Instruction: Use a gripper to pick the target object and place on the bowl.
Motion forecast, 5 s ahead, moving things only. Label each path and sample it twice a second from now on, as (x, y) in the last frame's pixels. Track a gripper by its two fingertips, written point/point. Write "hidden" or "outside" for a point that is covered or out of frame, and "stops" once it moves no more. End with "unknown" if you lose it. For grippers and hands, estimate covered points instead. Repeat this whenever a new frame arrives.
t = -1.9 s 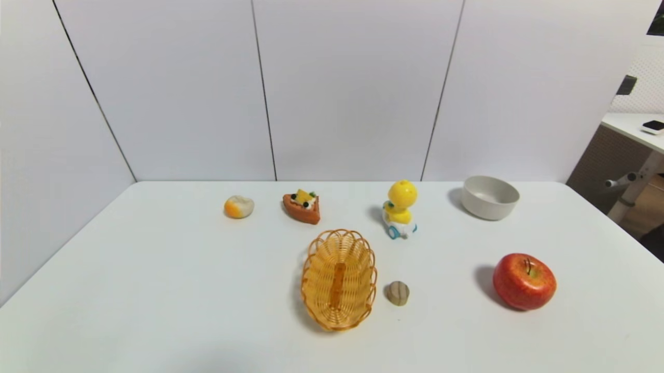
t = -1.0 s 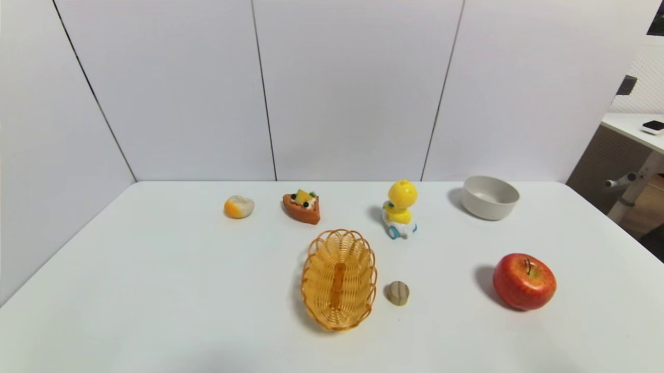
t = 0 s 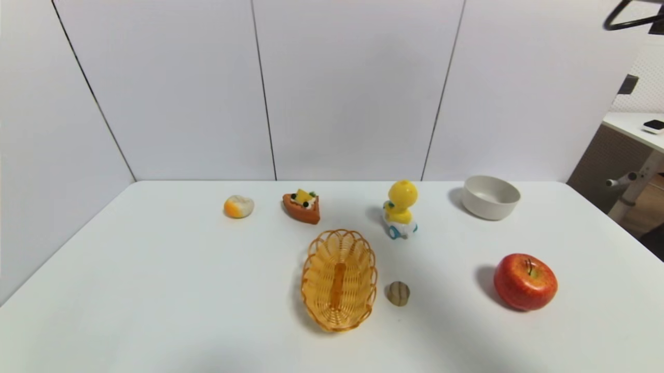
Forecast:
yellow duck toy on wheels: (400, 210) (400, 210) (400, 210) (400, 210) (400, 210) (400, 210) (400, 210) (400, 209) (405, 204) (408, 189) (448, 151)
robot's right gripper: outside (383, 85)/(426, 79) (386, 163)/(424, 155) (388, 191)/(423, 183) (382, 198)/(417, 190) (380, 199)/(414, 191) (384, 200)/(410, 194) (388, 199)/(405, 195) (389, 193)/(406, 189) (390, 176)/(408, 172) (438, 136)/(457, 135)

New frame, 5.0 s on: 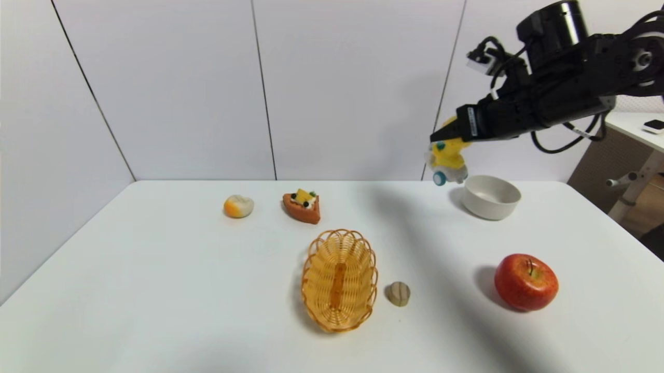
yellow duck toy on wheels: (448, 151) (500, 145) (501, 152) (490, 166) (490, 175) (491, 180) stops
robot's right gripper: (438, 136)/(457, 135) (503, 129)/(523, 130) (491, 136)/(510, 137) (481, 151)/(498, 152) (479, 151)/(504, 153) (483, 125)/(515, 127) (501, 73)/(536, 76) (562, 118)/(590, 113) (654, 267)/outside outside outside

